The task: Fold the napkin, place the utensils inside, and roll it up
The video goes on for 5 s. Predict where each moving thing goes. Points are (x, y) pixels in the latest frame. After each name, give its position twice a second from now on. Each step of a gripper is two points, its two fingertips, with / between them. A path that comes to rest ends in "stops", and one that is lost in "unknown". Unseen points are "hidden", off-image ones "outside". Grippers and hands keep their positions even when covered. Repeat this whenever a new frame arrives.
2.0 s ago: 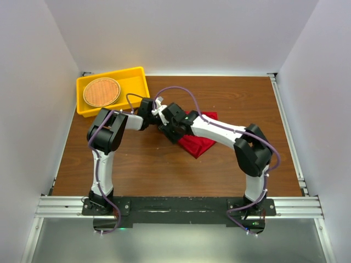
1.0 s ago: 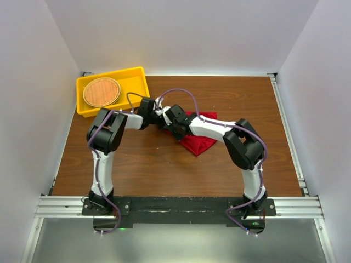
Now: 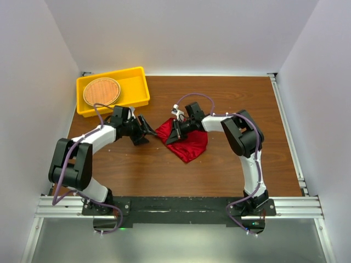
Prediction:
red cloth napkin: (184, 139) (185, 141) (185, 143) (186, 145) (185, 146) (185, 147) (182, 147) (180, 146) (183, 146) (185, 145) (187, 144)
robot's left gripper: (149, 140)/(156, 134) (154, 141)/(162, 134) (159, 134)/(161, 133) (158, 138)/(160, 136) (158, 141)/(160, 139) (156, 144)/(159, 142) (155, 144)/(157, 142) (149, 129)/(157, 126) (163, 140)/(163, 140) (165, 144)/(165, 144) (167, 145)/(167, 145)
robot's right gripper: (167, 144)/(167, 144) (166, 145)/(166, 145) (166, 145)/(166, 145) (161, 150)/(167, 148) (158, 154)/(167, 146) (160, 154)/(168, 147) (165, 147)/(165, 147) (162, 150)/(162, 150) (167, 150)/(167, 150) (168, 150)/(168, 150) (170, 148)/(173, 149)

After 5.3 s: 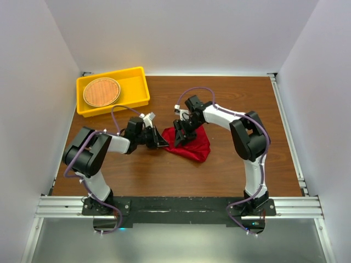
robot's left gripper: (168, 144)/(168, 144) (168, 144)/(168, 144) (167, 141)/(168, 141) (165, 136)/(169, 135) (177, 148)/(177, 148) stops
robot's right gripper: (175, 146)/(181, 146) (187, 154)/(193, 152) (190, 159)/(190, 159) (189, 163)/(189, 163) (189, 163)/(189, 163) (191, 163)/(195, 163) (195, 170)/(199, 170) (188, 164)/(195, 163) (194, 168)/(196, 168) (197, 168)/(198, 168) (181, 154)/(190, 148)

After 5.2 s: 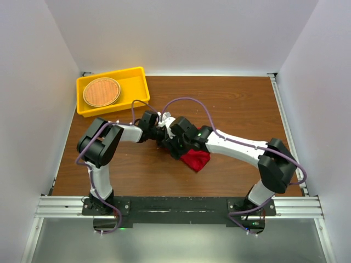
robot's left gripper: (178, 147)/(178, 147) (177, 148)/(177, 148) (176, 147)/(176, 147) (154, 121)/(159, 119) (158, 136)/(167, 140) (170, 140)/(172, 141) (176, 148)/(176, 148) (177, 149)/(177, 149) (179, 146)/(179, 146) stops
robot's right gripper: (172, 155)/(180, 147) (172, 159)/(179, 151) (175, 153)/(176, 153) (170, 153)/(170, 153) (176, 157)/(176, 157) (177, 158)/(178, 158) (178, 158)/(178, 158) (181, 156)/(183, 156) (191, 158)/(198, 155) (181, 161)/(189, 153) (180, 155)/(183, 152)

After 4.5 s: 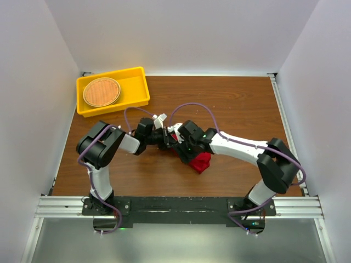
red cloth napkin: (191, 150) (189, 149) (180, 148) (180, 151) (180, 154) (181, 154) (181, 154) (181, 154) (181, 154) (179, 153) (177, 152)
robot's left gripper: (180, 146)/(180, 146) (180, 146)/(180, 146) (165, 139)/(167, 139) (159, 142)/(160, 142) (166, 144)/(166, 144) (169, 145)/(169, 145) (170, 145)/(170, 145) (170, 145)/(170, 145) (170, 145)/(170, 145) (170, 145)/(170, 145) (156, 133)/(159, 132)
robot's right gripper: (182, 161)/(190, 153) (180, 156)/(183, 152) (170, 153)/(171, 153) (164, 162)/(164, 162) (170, 158)/(171, 158) (172, 157)/(174, 157) (181, 166)/(188, 164) (187, 165)/(195, 161) (169, 159)/(177, 152) (173, 158)/(173, 157) (170, 157)/(170, 157)

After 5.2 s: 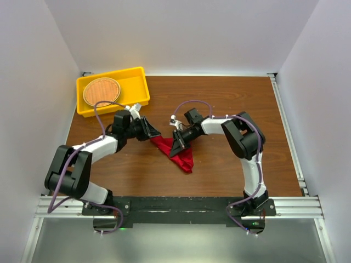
robot's left gripper: (158, 134)/(160, 134) (169, 141)/(170, 141) (170, 141)/(170, 141) (171, 140)/(171, 140) (169, 143)/(169, 143) (169, 143)/(169, 143) (166, 138)/(167, 138) (163, 133)/(164, 132) (173, 144)/(173, 144) stops
robot's right gripper: (171, 157)/(171, 157) (173, 157)/(173, 157) (180, 155)/(185, 154) (193, 166)/(194, 166) (181, 157)/(188, 152) (169, 160)/(175, 154) (173, 157)/(174, 156) (174, 160)/(175, 160) (178, 160)/(179, 160) (176, 160)/(183, 155) (176, 159)/(181, 154)

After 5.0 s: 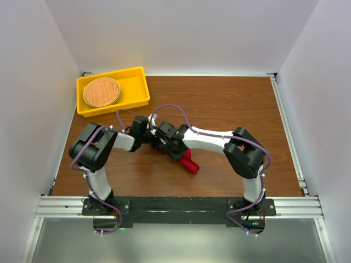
red cloth napkin: (179, 157) (180, 156) (182, 157) (183, 158) (186, 156) (189, 154) (188, 154) (187, 155) (183, 152) (177, 154) (180, 155)
robot's left gripper: (173, 144)/(173, 144) (167, 134)/(168, 134) (175, 134)/(175, 134) (180, 140)/(180, 140) (181, 140)/(181, 140) (182, 140)/(182, 140) (182, 140)/(182, 140) (181, 141)/(181, 141) (178, 139)/(178, 139) (165, 118)/(166, 118) (177, 134)/(177, 134)
robot's right gripper: (176, 159)/(181, 154) (180, 158)/(180, 158) (179, 159)/(179, 159) (180, 159)/(180, 158) (184, 157)/(188, 156) (195, 162)/(201, 160) (179, 158)/(193, 147) (182, 160)/(192, 148) (186, 153)/(187, 152) (174, 159)/(176, 158) (176, 157)/(177, 157)

